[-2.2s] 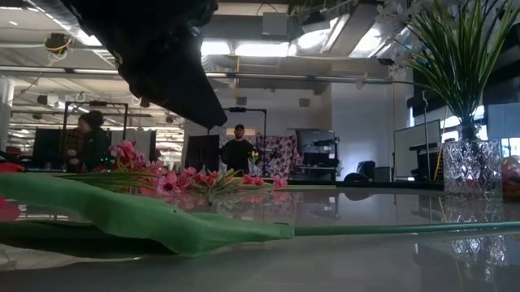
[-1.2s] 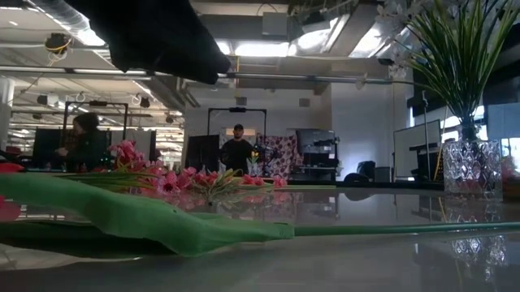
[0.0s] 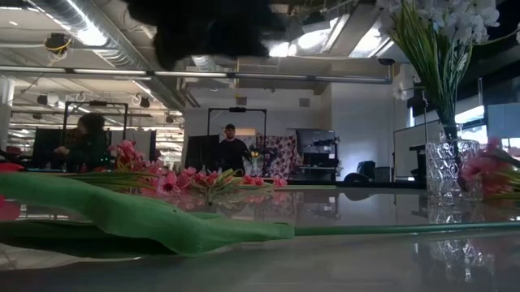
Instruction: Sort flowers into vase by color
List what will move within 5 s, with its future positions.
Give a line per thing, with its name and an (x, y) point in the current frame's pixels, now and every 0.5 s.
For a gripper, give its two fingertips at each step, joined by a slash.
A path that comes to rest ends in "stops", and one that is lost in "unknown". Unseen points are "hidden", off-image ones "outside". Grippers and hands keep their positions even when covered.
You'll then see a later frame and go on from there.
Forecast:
pink flower bunch: (499, 172) (506, 177) (506, 179) (505, 163) (505, 112) (505, 20) hidden hidden (481, 18) hidden hidden
robot's left gripper: (280, 49)/(293, 27) (336, 7)/outside outside outside outside outside (347, 6)/outside outside outside outside outside

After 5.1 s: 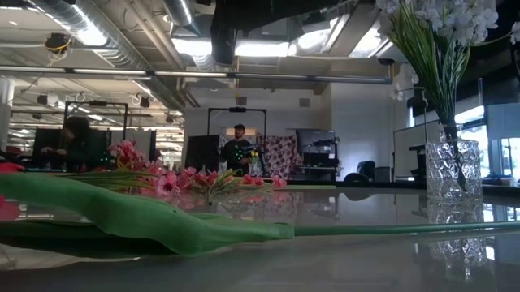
pink flower bunch: (223, 183) (223, 183) (223, 183) (223, 183) (223, 183) (223, 183) (223, 183) (223, 183) (224, 184) (229, 174) (245, 106)
robot's left gripper: outside outside outside (343, 1)/outside (343, 1)/outside (343, 0)/outside (343, 5)/outside (243, 125)/(259, 119) (221, 188)/(237, 187) (218, 197)/(220, 197) (246, 85)/(246, 85)

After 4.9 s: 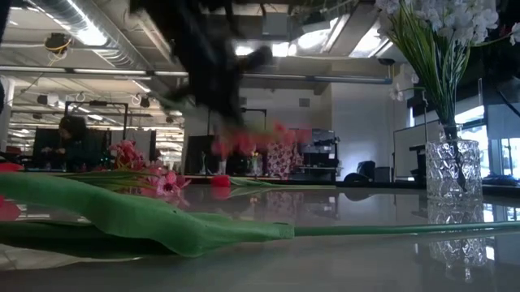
pink flower bunch: (242, 131) (258, 3) hidden hidden hidden hidden hidden hidden hidden hidden hidden
robot's left gripper: (244, 124)/(244, 124) outside outside outside outside outside outside outside outside outside outside

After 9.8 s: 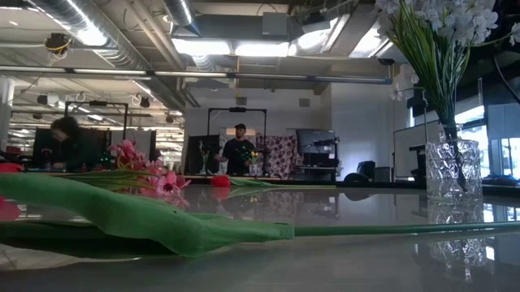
pink flower bunch: (123, 174) (123, 174) (123, 174) (123, 174) (123, 175) (162, 104) hidden hidden hidden hidden hidden
red tulip: (6, 173) (6, 173) (6, 173) (6, 173) (6, 173) (47, 177) (76, 179) stops
robot's left gripper: outside outside (160, 77)/(169, 72) (95, 153)/(107, 156) (69, 196)/(90, 199) (140, 134)/(141, 134) outside outside outside outside outside

